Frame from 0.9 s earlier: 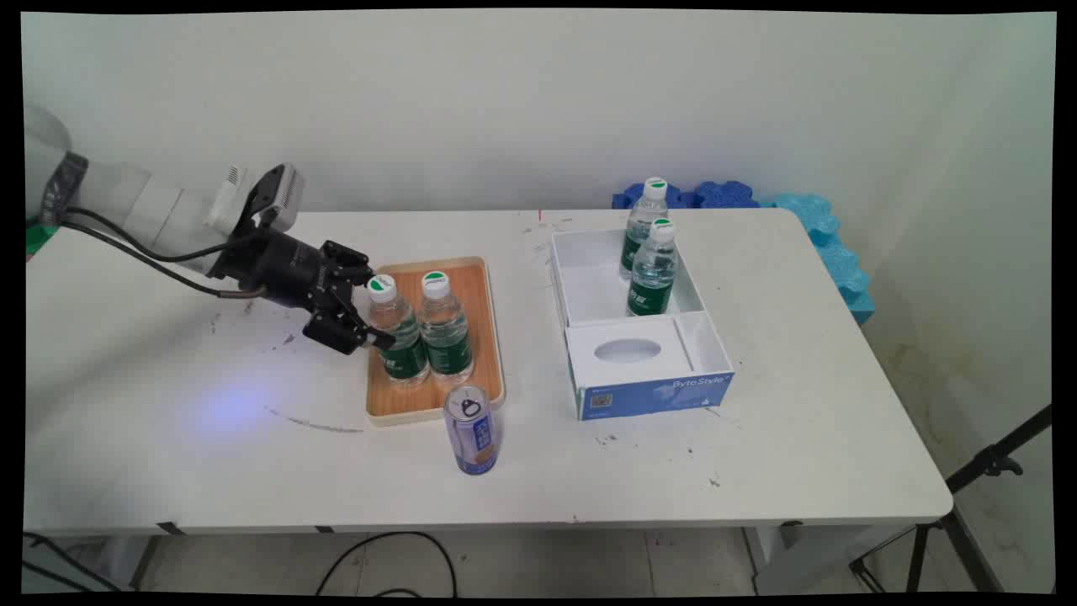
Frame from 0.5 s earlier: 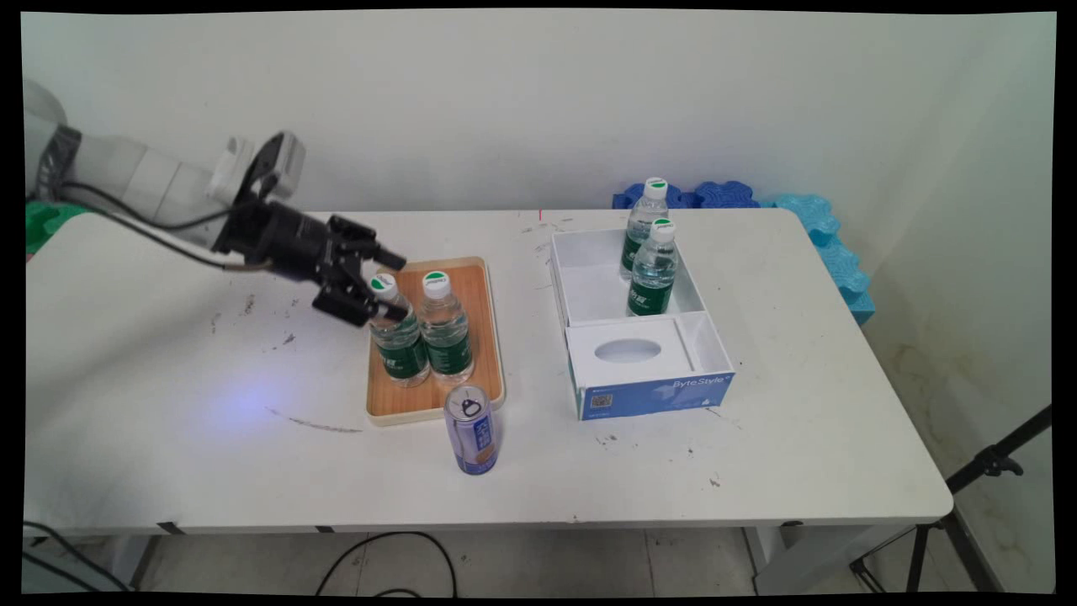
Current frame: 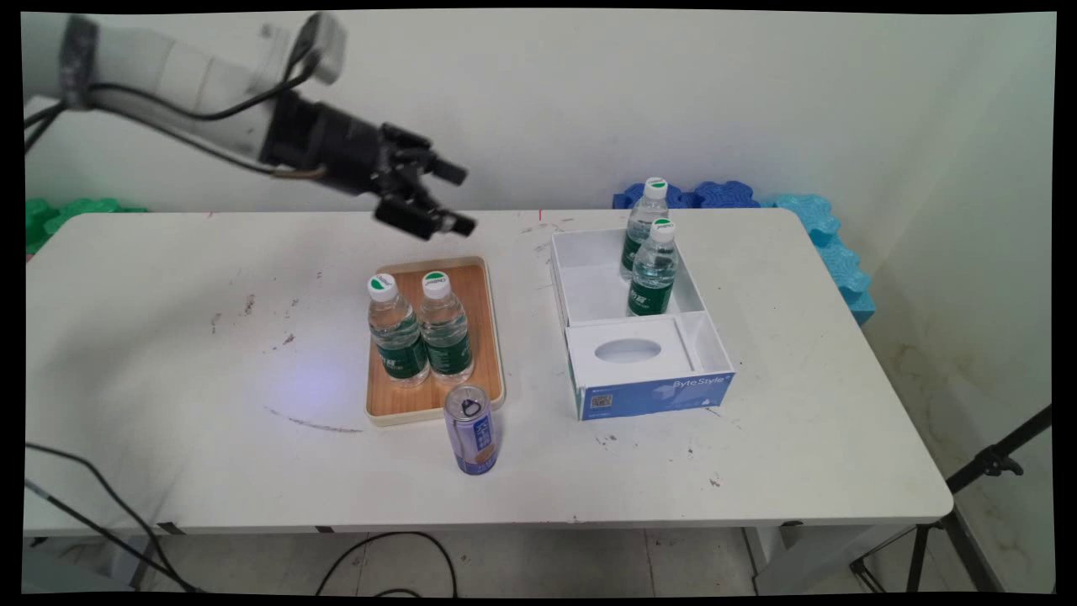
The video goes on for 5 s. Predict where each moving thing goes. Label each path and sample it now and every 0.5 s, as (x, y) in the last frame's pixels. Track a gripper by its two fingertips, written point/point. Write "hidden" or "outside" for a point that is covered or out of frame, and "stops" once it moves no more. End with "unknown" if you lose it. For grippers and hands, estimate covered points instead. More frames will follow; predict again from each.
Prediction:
water bottle with green label: (651, 278) (651, 278) (651, 278) (651, 278) (651, 278) (655, 271) (658, 259) (649, 214) (545, 193) (498, 212) (461, 237)
black robot gripper: (471, 227)/(463, 175) (559, 219)/(541, 170) (618, 241)/(594, 195) (642, 258)/(619, 216) (659, 266)/(636, 226) (669, 264)/(649, 234) (671, 256)/(654, 227) (659, 211)/(644, 183) (549, 188)/(540, 161) (502, 207)/(493, 179) (465, 232)/(457, 204)

